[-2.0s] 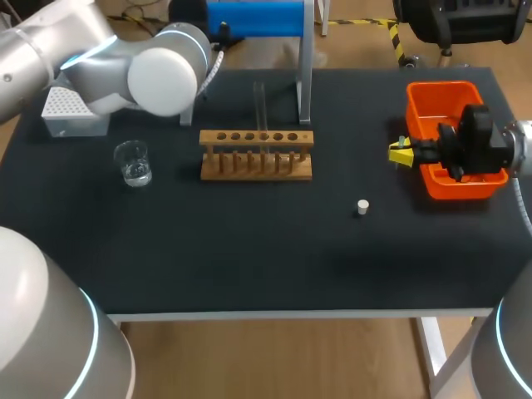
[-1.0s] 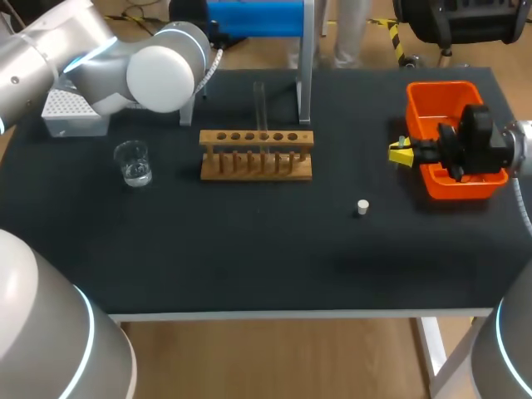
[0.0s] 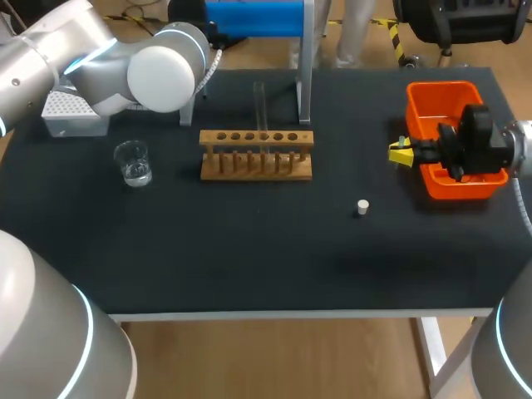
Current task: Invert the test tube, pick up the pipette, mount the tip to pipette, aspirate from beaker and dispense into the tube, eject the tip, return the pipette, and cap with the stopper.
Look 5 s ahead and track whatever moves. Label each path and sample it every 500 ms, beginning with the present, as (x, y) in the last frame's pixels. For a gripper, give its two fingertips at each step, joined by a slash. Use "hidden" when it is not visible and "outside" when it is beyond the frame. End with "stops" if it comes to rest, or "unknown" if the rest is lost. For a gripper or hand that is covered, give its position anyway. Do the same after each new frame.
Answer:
white and blue pipette: (199, 37) (199, 37) (199, 28) (199, 20) (200, 17) (190, 8) (175, 6) (172, 4) (191, 7) (208, 14) (207, 13)
robot's left gripper: (192, 25)/(208, 25) (192, 25)/(208, 26) (196, 25)/(206, 25) (192, 6)/(203, 6) outside outside outside outside outside outside outside

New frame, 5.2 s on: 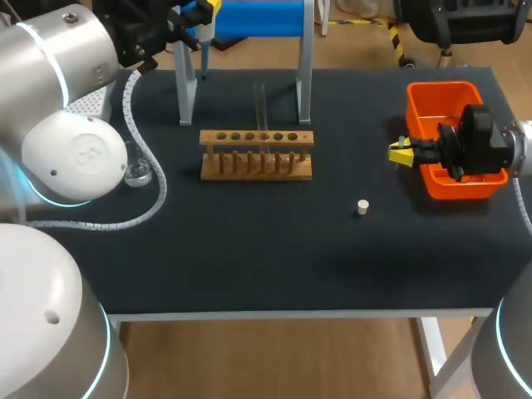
white and blue pipette: (206, 12) (194, 7) (180, 12) (202, 13) (211, 17) (200, 22) (194, 25) (200, 32) (202, 35) (199, 39) (215, 37)
robot's left gripper: outside outside outside outside outside/(222, 7) (212, 4)/(211, 14) (210, 11)/(205, 19) (216, 19)/(213, 28) (218, 20)/(216, 29) (209, 25)/(207, 35) (227, 19)/(226, 29)

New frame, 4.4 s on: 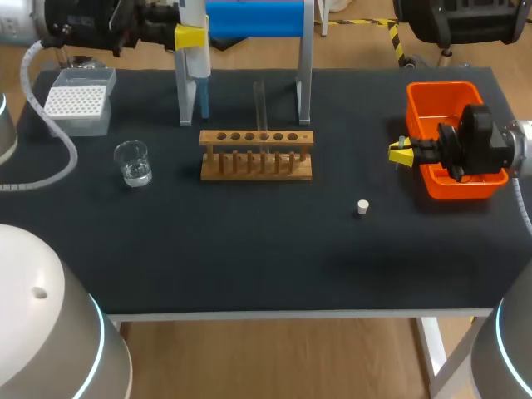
white and blue pipette: (196, 39) (211, 38) (230, 30) (234, 56) (235, 71) stops
translucent blue pipette tip: (399, 152) (399, 152) (399, 152) (399, 152) (399, 152) (396, 154) (390, 158) (350, 170) (331, 174) (328, 174) (308, 170)
robot's left gripper: (208, 23)/(206, 32) (223, 21)/(222, 31) (243, 11)/(242, 20) (247, 38)/(246, 48) (245, 53)/(244, 63) stops
robot's right gripper: (386, 154)/(386, 152) (386, 154)/(386, 152) (386, 154)/(386, 152) (386, 154)/(386, 152) (386, 154)/(386, 152) (386, 154)/(386, 152) (383, 158)/(383, 156) (336, 173)/(336, 170) (316, 175)/(316, 173) (316, 175)/(316, 173) (294, 172)/(294, 170)

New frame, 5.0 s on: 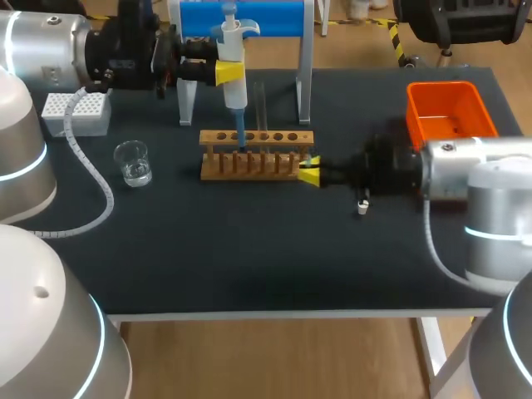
translucent blue pipette tip: (308, 170) (269, 165) (264, 166) (259, 166) (244, 170) (242, 170) (243, 166) stops
robot's right gripper: (294, 172)/(294, 170) (255, 167)/(255, 165) (246, 168)/(246, 165) (246, 168)/(246, 165) (230, 173)/(230, 171) (228, 172)/(228, 170) (229, 167)/(229, 165) (228, 164)/(229, 161) (229, 162)/(229, 160) (230, 162)/(230, 159) (230, 167)/(230, 165)

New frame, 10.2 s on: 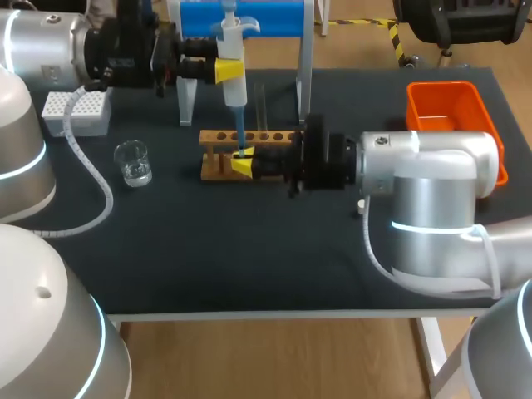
robot's right gripper: (228, 162)/(229, 160) (230, 163)/(230, 160) (231, 168)/(231, 166) (229, 162)/(229, 159) (230, 163)/(230, 161) (229, 162)/(230, 160) (229, 161)/(230, 159) (229, 159)/(230, 157) (229, 185)/(237, 157) (249, 199)/(258, 164) (255, 199)/(263, 164)

